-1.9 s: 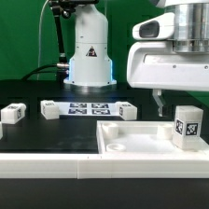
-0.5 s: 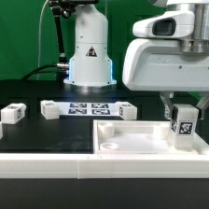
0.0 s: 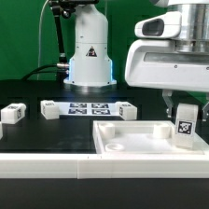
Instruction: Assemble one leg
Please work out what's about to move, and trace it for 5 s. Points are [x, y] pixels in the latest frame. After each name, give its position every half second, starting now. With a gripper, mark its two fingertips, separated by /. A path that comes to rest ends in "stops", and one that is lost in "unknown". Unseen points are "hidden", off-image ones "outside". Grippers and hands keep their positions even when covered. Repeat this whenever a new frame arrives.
gripper: [179, 117]/[198, 119] [181, 118]/[196, 122] [184, 118]/[194, 123] [177, 116]/[201, 126] [170, 118]/outside [167, 120]/outside [168, 121]/[206, 120] [178, 121]/[196, 121] [179, 120]/[197, 122] [181, 120]/[194, 124] [182, 120]/[192, 125]

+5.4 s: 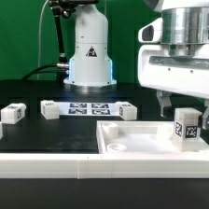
white table leg with tags: [188, 130] [188, 130] [188, 130] [186, 129] [183, 129] [182, 129] [183, 129] [185, 129] stops
white square tabletop: [148, 139] [148, 139] [148, 139] [147, 139] [145, 139] [144, 139] [146, 139] stops
gripper: [172, 118]/[202, 126] [171, 120]/outside [170, 121]/outside [172, 121]/[207, 120] [180, 121]/[198, 121] [173, 120]/[192, 122] [177, 119]/[192, 122] [181, 119]/[190, 123] [175, 117]/[200, 125] [169, 120]/outside [169, 122]/outside

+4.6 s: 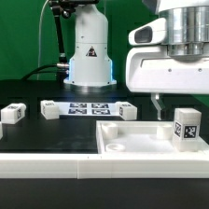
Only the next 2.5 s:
white table leg with tags: [187, 130] [187, 130] [187, 130] [185, 129] [180, 129] [169, 129]
white square tabletop: [147, 139] [147, 139] [147, 139] [146, 139] [144, 138] [134, 138]
gripper: [169, 120]/outside [169, 122]/outside [168, 122]/[207, 123] [179, 122]/[197, 123] [174, 122]/[193, 124] [159, 120]/[176, 123]

